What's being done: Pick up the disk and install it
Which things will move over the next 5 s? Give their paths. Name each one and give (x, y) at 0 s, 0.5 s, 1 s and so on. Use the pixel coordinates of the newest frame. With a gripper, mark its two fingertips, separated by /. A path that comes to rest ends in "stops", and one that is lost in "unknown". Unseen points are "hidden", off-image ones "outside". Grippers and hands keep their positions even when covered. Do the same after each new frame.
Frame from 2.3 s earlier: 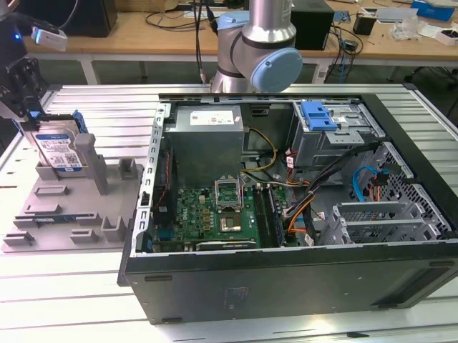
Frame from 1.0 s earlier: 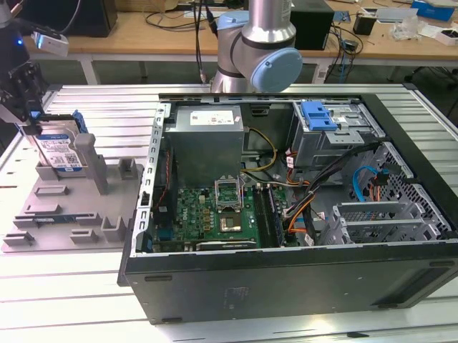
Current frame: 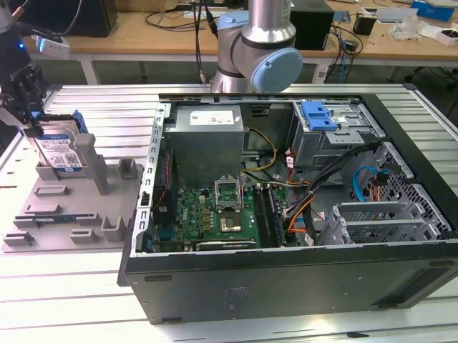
hard drive in blue caddy: (58, 146) (58, 146) (58, 146) (58, 146) (58, 146) (58, 145) (58, 144) (58, 143) (56, 140) (52, 133) (50, 129)
gripper: (42, 127)/(35, 138) (42, 127)/(35, 138) (43, 128)/(35, 139) (42, 128)/(36, 138) (42, 129)/(36, 138) (42, 129)/(36, 138) (42, 129)/(36, 138) (41, 127)/(35, 136) (39, 124)/(34, 133) (36, 118)/(30, 127) (33, 112)/(26, 120)

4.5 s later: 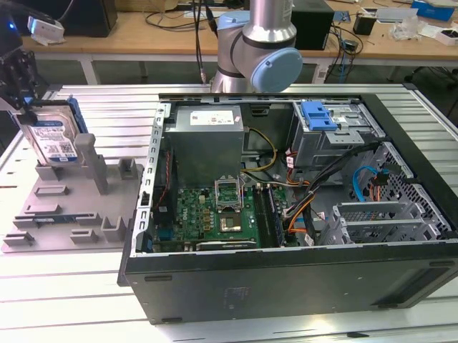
hard drive in blue caddy: (52, 133) (50, 129) (47, 123) (43, 116) (36, 100) (30, 86) (24, 72) (21, 65) (20, 62) stops
gripper: (36, 118)/(30, 127) (33, 112)/(26, 120) (29, 105)/(22, 113) (25, 97)/(18, 105) (16, 81)/(8, 89) (8, 66)/outside outside outside stops

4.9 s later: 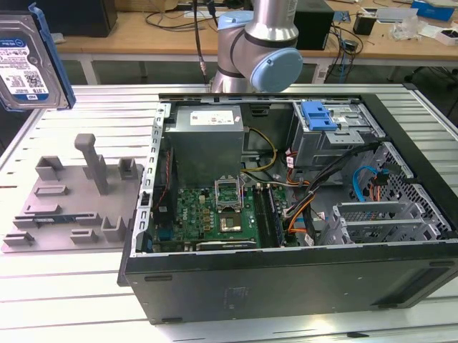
hard drive in blue caddy: (19, 61) (15, 54) (13, 50) (13, 49) (14, 50) (17, 53) (23, 58) (33, 66) (42, 73) (52, 78) (63, 85)
gripper: outside outside outside outside outside outside outside outside (10, 42)/outside (19, 47)/(7, 57) (30, 53)/(18, 64)

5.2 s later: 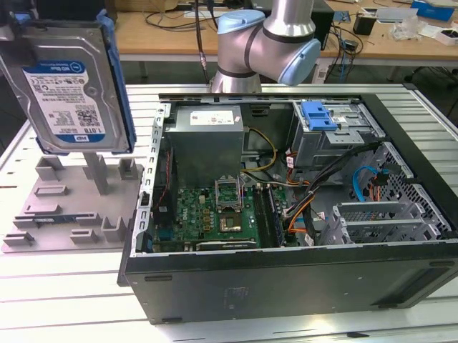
hard drive in blue caddy: (67, 87) (91, 100) (119, 112) (153, 123) (184, 133) (211, 141) (231, 146) (235, 147) stops
gripper: (35, 56)/(23, 67) (51, 63)/(40, 76) (83, 75)/(74, 89) (117, 86)/(111, 102) (149, 95)/(145, 112) (179, 103)/(177, 122) (201, 109)/(200, 128) stops

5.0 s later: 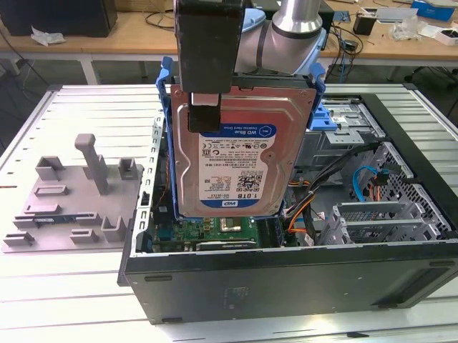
hard drive in blue caddy: (235, 147) (235, 147) (243, 147) (257, 146) (283, 144) (309, 142) (335, 139) (362, 137) (390, 134) (416, 134) (438, 134)
gripper: (201, 109)/(201, 128) (201, 109)/(201, 128) (202, 109)/(202, 128) (213, 108)/(214, 127) (243, 107)/(247, 126) (272, 106)/(278, 125) (305, 104)/(314, 122) (331, 99)/(341, 118) (359, 96)/(371, 115) (391, 96)/(405, 114) (414, 96)/(430, 115)

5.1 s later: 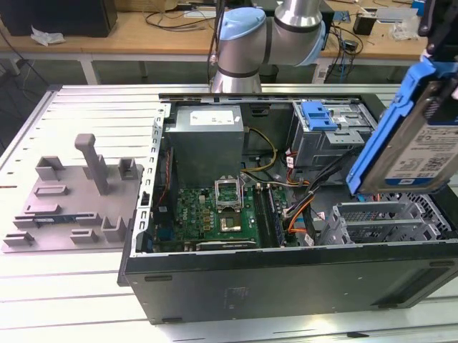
hard drive in blue caddy: (442, 134) (452, 134) (450, 133) (447, 131) (444, 132) (442, 133) (440, 134) (438, 136) (436, 138) stops
gripper: (418, 97)/(433, 115) (427, 98)/(443, 116) (426, 98)/(442, 116) (422, 97)/(436, 114) (419, 97)/(433, 114) (416, 99)/(430, 116) (415, 101)/(429, 118) (413, 102)/(427, 119) (410, 104)/(423, 121) (409, 106)/(422, 123) (409, 109)/(422, 126)

